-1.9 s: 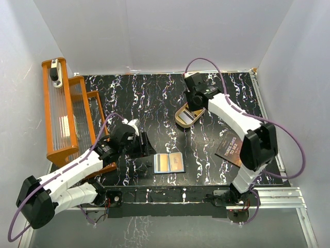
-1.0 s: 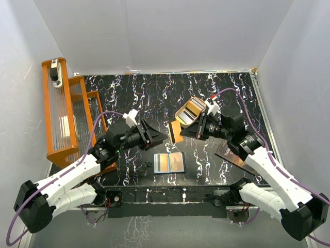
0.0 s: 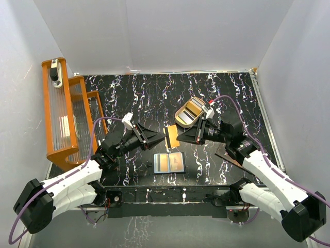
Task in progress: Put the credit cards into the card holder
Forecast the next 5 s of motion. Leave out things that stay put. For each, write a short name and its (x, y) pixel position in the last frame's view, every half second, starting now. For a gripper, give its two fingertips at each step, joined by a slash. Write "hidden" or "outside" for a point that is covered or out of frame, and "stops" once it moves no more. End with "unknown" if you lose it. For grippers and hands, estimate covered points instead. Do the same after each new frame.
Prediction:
gold credit card with black stripe: (172, 136) (171, 138) (170, 143) (168, 149) (167, 157) (166, 159) (166, 161) (165, 162) stops
robot's left gripper: (165, 136)/(165, 134) (166, 136)/(166, 134) (165, 139)/(165, 138) (164, 145)/(164, 145) (164, 153)/(165, 152) (163, 156)/(164, 155) (162, 157)/(163, 156) (161, 158)/(161, 157) stops
robot's right gripper: (177, 138)/(177, 138) (176, 139)/(177, 140) (178, 142)/(180, 143) (184, 150)/(188, 151) (183, 159)/(189, 160) (181, 159)/(186, 159) stops

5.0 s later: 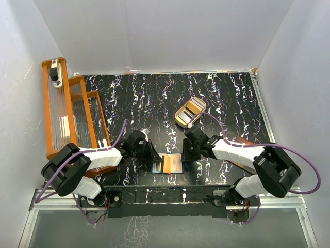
gold credit card with black stripe: (166, 164) (166, 162) (167, 161) (167, 162) (169, 162) (170, 163) stops
robot's left gripper: (161, 160)/(162, 159) (161, 157)/(162, 157) (161, 157)/(164, 156) (161, 159)/(162, 158) (163, 159)/(164, 159) (165, 160)/(165, 160) (160, 158)/(165, 156) (160, 161)/(165, 159) (166, 162)/(171, 161) (169, 163)/(174, 161) (161, 162)/(169, 159)

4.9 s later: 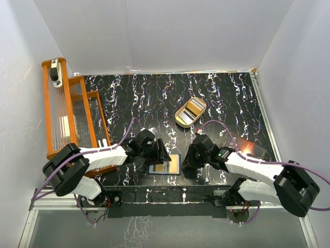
robot's left gripper: (163, 162)/(170, 159) (154, 161)/(163, 158) (149, 156)/(158, 153) (152, 154)/(160, 150) (151, 157)/(159, 153) (151, 159)/(159, 155) (150, 161)/(158, 157) (152, 161)/(160, 158) (155, 159)/(162, 155) (160, 158)/(166, 153) (166, 160)/(173, 156)
robot's right gripper: (182, 164)/(185, 165) (176, 159)/(179, 160) (169, 164)/(172, 165) (159, 164)/(162, 165) (157, 163)/(161, 163) (161, 162)/(164, 162) (162, 163)/(163, 163) (162, 163)/(163, 163) (161, 162)/(164, 162) (167, 158)/(172, 158) (174, 143)/(180, 143)

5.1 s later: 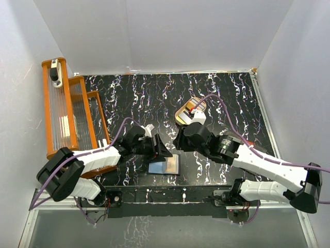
tan oval card tray: (190, 112) (190, 112) (190, 112) (190, 112) (190, 112) (191, 112) (192, 111) (194, 109) (194, 109) (198, 105) (198, 105)
robot's left gripper: (166, 159)/(172, 155) (155, 153)/(164, 151) (148, 151)/(162, 151) (148, 150)/(162, 153) (148, 150)/(162, 154) (148, 151)/(163, 154) (148, 151)/(163, 154) (148, 152)/(163, 154) (148, 152)/(162, 154) (145, 152)/(160, 154) (141, 156)/(153, 157)
robot's right gripper: (174, 142)/(180, 142) (179, 129)/(186, 129) (187, 118)/(196, 116) (191, 111)/(200, 108) (191, 110)/(202, 105) (195, 109)/(203, 105) (198, 107)/(202, 105) (199, 105)/(202, 104) (200, 104)/(202, 103) (198, 104)/(199, 104) (193, 110)/(194, 110)

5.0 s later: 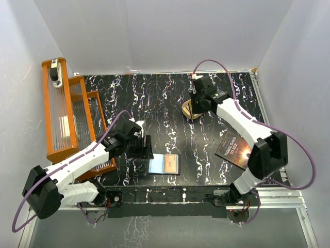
gold credit card with black stripe: (191, 111) (181, 142) (171, 156) (170, 159) (169, 161) (168, 162) (167, 163) stops
robot's left gripper: (141, 157)/(153, 157) (144, 162)/(151, 163) (149, 163)/(151, 163) (150, 167)/(150, 167) (149, 168)/(150, 168) (150, 169)/(150, 168) (149, 168)/(150, 168) (145, 167)/(147, 167) (147, 169)/(149, 169) (150, 169)/(151, 169) (150, 170)/(151, 169)
robot's right gripper: (192, 112)/(194, 112) (182, 144)/(183, 144) (173, 157)/(174, 157) (173, 160)/(173, 160) (173, 163)/(174, 163) (171, 165)/(172, 165) (169, 166)/(170, 166) (169, 166)/(170, 166) (169, 166)/(170, 166) (168, 164)/(169, 165) (169, 163)/(170, 163)

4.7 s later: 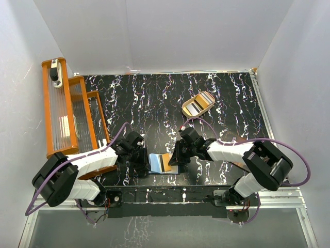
gold credit card with black stripe: (165, 163) (165, 162) (164, 162) (163, 162) (161, 162) (159, 162) stops
robot's left gripper: (150, 169)/(151, 169) (150, 170)/(152, 170) (150, 170)/(152, 170) (150, 170)/(152, 170) (150, 170)/(152, 170) (150, 170)/(152, 170) (146, 168)/(151, 167) (147, 164)/(151, 163) (149, 168)/(151, 167) (145, 164)/(154, 163) (144, 148)/(160, 148)
robot's right gripper: (169, 163)/(170, 164) (167, 163)/(170, 164) (167, 163)/(170, 163) (165, 162)/(171, 162) (162, 162)/(169, 163) (156, 162)/(162, 163) (159, 160)/(166, 161) (157, 160)/(164, 161) (156, 160)/(162, 161) (158, 157)/(165, 157) (175, 112)/(186, 111)

